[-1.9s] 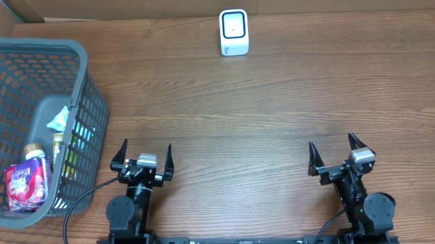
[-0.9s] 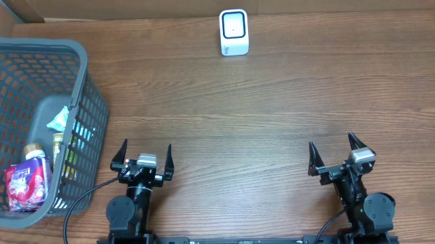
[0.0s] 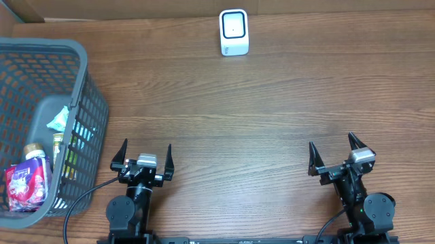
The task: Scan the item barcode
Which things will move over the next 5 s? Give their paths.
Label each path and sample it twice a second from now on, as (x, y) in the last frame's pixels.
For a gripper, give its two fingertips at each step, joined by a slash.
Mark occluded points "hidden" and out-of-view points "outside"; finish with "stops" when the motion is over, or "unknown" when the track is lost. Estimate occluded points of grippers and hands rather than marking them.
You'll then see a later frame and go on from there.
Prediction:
robot's left gripper: (130, 140)/(167, 146) (130, 140)/(167, 146) (128, 139)/(166, 144) (128, 139)/(165, 142) (118, 137)/(160, 141) (115, 123)/(159, 130) (102, 90)/(150, 98) (99, 74)/(148, 81) (18, 115)/(62, 86) outside/(30, 100) (23, 151)/(53, 121)
robot's right gripper: (311, 142)/(348, 134) (311, 142)/(348, 134) (311, 142)/(348, 133) (311, 142)/(348, 133) (321, 140)/(361, 130) (332, 138)/(377, 127) (326, 111)/(370, 101) (303, 97)/(339, 87) (295, 98)/(328, 88) stops

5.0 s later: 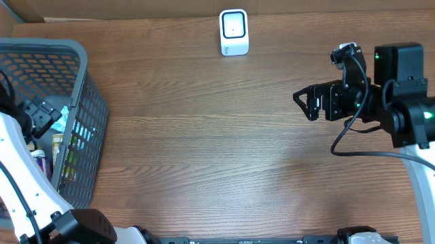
purple and red soft pack: (28, 184) (28, 184) (28, 184) (28, 184) (30, 149) (32, 114) (74, 73) (181, 57) (253, 90) (265, 113) (261, 124)
robot's left gripper: (23, 151)/(53, 121) (28, 173)/(51, 145) (32, 180)/(55, 156) (27, 186)/(49, 164) (40, 182)/(40, 182) (18, 143)/(18, 143) (74, 63)/(74, 63) (198, 68)/(198, 68) (252, 92)/(252, 92) (268, 115)/(268, 115) (249, 129)/(260, 123)

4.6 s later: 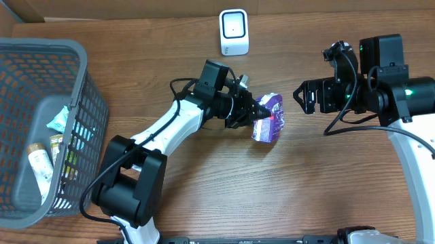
purple and red soft pack: (268, 118) (259, 125) (233, 125) stops
robot's left gripper: (266, 117)/(267, 116) (245, 129)/(259, 122) (202, 113)/(218, 107) (158, 75)/(180, 70) (34, 95)/(74, 65) outside/(27, 109) (37, 164)/(60, 132) (45, 160)/(74, 139) (64, 158)/(69, 155) (63, 154)/(63, 154) (16, 88)/(16, 88)

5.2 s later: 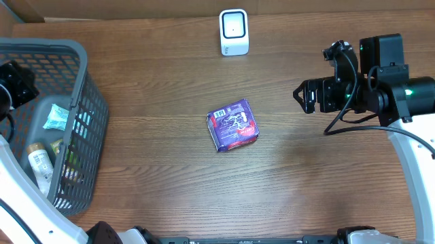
purple and red soft pack: (233, 125) (233, 125) (233, 125) (233, 125) (233, 125) (233, 125) (233, 125) (235, 126) (244, 128) (262, 136) (263, 137)
green and yellow snack packet: (67, 160) (67, 160) (67, 160) (67, 160) (57, 148) (43, 95) (154, 85) (205, 122) (216, 122) (232, 125) (231, 124)
robot's left gripper: (26, 77)/(29, 75) (31, 137)/(56, 113) (54, 162)/(78, 140) (68, 173)/(83, 159) (68, 162)/(69, 161) (31, 80)/(33, 79) (169, 102)/(170, 102) (205, 128)/(206, 128) (216, 126)/(217, 126) (216, 130)/(234, 134) (167, 86)/(194, 82)

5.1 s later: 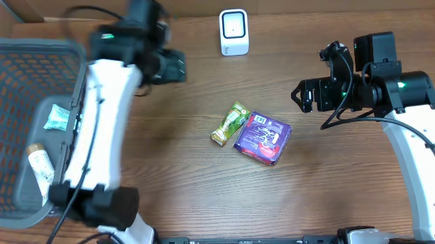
teal wipes packet: (66, 121) (66, 121) (66, 121) (68, 122) hidden hidden (58, 123) (74, 126) (78, 127) (80, 128) (81, 131)
robot's left gripper: (147, 75)/(176, 70) (25, 106)/(53, 80) (43, 130)/(64, 101) (66, 134)/(85, 109) (72, 143)/(90, 120) (81, 133)/(81, 133) (64, 118)/(64, 118) (54, 123)/(66, 109) (60, 133)/(86, 112) (75, 124)/(78, 122) (77, 127)/(77, 127)

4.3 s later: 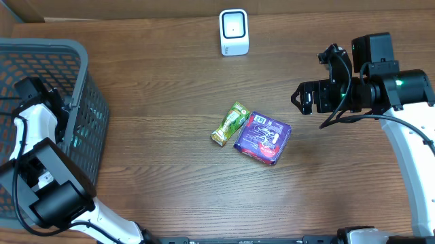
teal wipes packet: (79, 127) (81, 130) (82, 132) (83, 134) (82, 135) (78, 132) (59, 113) (40, 94) (55, 68) (142, 64) (202, 105)
robot's left gripper: (67, 133)/(91, 117) (78, 125)/(78, 125) (41, 92)/(41, 92) (34, 107)/(65, 89) (63, 126)/(91, 112) (75, 134)/(102, 124) (86, 131)/(87, 130) (39, 88)/(41, 88) (30, 43)/(32, 42) (163, 47)/(165, 47) (207, 91)/(209, 91)

